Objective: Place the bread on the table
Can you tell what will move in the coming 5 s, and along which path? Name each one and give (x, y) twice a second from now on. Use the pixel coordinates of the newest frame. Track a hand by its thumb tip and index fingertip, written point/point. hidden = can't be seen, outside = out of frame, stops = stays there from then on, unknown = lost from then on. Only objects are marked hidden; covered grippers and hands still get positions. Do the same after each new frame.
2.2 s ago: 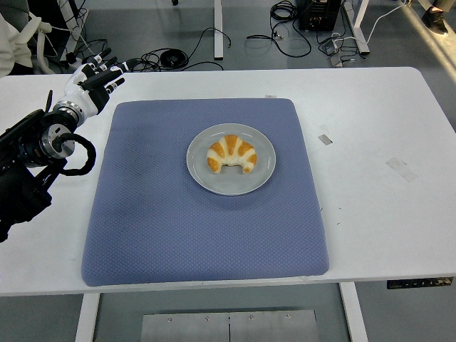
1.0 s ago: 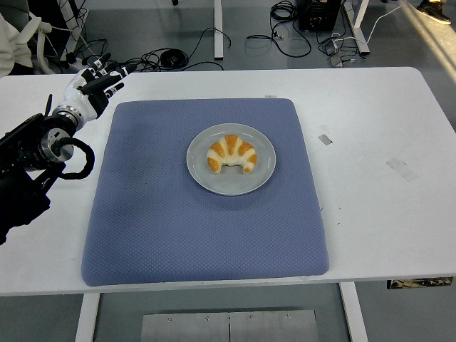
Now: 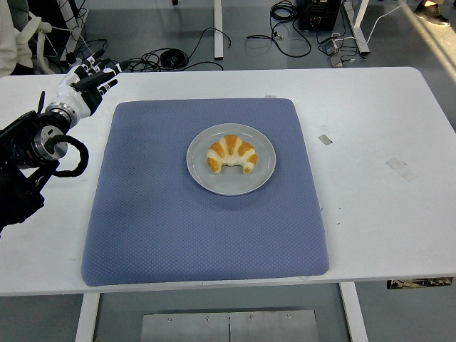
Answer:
left robot hand: (130, 63)/(104, 51) (131, 60)/(105, 47) (133, 58)/(108, 46) (137, 45)/(110, 31) (132, 40)/(107, 25) (134, 41)/(109, 25) (133, 35)/(109, 16) (136, 39)/(111, 15) (143, 45)/(119, 15) (161, 54)/(143, 16) (199, 90)/(199, 41)

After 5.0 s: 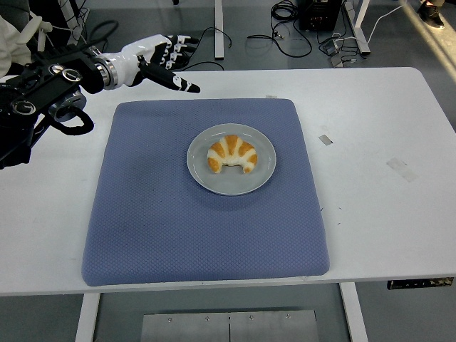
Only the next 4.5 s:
striped croissant bread: (232, 153) (232, 153) (232, 153) (232, 153) (232, 153) (232, 153) (232, 153) (231, 156) (225, 152) (209, 137)
left robot hand: (199, 90)/(199, 41) (227, 132)/(244, 80) (230, 154)/(252, 106) (227, 165)/(249, 119) (230, 169)/(252, 124) (237, 172)/(260, 130) (233, 170)/(254, 133) (234, 162)/(248, 141) (230, 154)/(241, 140) (213, 138)/(224, 123)

